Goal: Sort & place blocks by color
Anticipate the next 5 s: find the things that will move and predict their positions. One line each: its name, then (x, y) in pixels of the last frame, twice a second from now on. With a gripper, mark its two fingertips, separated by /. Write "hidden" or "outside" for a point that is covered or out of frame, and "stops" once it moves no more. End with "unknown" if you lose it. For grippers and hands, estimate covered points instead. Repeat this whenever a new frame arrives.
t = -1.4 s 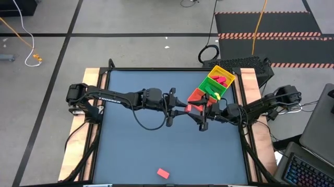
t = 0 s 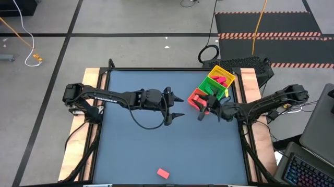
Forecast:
red block: (163, 173) (163, 173) (163, 173) (163, 173) (163, 173) (163, 173) (163, 173) (163, 173) (169, 162) (179, 143) (189, 124)
robot's left gripper: (183, 101)/(184, 114) (184, 100)/(185, 113) (184, 102)/(185, 115) (177, 118)/(176, 131) (163, 143)/(159, 156) (165, 162)/(161, 176) (162, 170)/(158, 180) (163, 170)/(160, 178) (165, 167)/(163, 175) (174, 152)/(174, 157) (189, 122)/(190, 127)
robot's right gripper: (192, 99)/(194, 95) (198, 98)/(201, 95) (196, 98)/(203, 92) (192, 102)/(198, 94) (189, 117)/(191, 107) (190, 133)/(188, 122) (186, 135)/(185, 124) (187, 134)/(185, 124) (187, 135)/(185, 124) (187, 136)/(186, 124) (191, 129)/(192, 114)

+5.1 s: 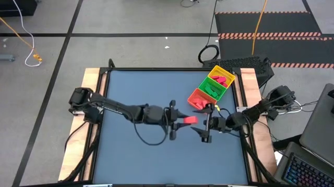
red block: (190, 120) (191, 120) (192, 120) (193, 119) (197, 113) (200, 107) (202, 102) (200, 101) (196, 101) stops
robot's left gripper: (190, 119)/(190, 124) (192, 121)/(191, 126) (192, 119)/(192, 125) (192, 116)/(192, 124) (179, 103)/(182, 116) (166, 100)/(171, 110) (167, 101)/(172, 111) (167, 101)/(172, 111) (170, 103)/(174, 113) (159, 106)/(160, 109) (140, 107)/(140, 107)
robot's right gripper: (192, 126)/(193, 111) (192, 125)/(192, 110) (192, 124)/(192, 113) (191, 122)/(191, 117) (191, 104)/(194, 100) (199, 98)/(202, 95) (196, 99)/(201, 96) (195, 100)/(202, 95) (187, 111)/(191, 103) (191, 121)/(190, 115) (201, 115)/(201, 115)

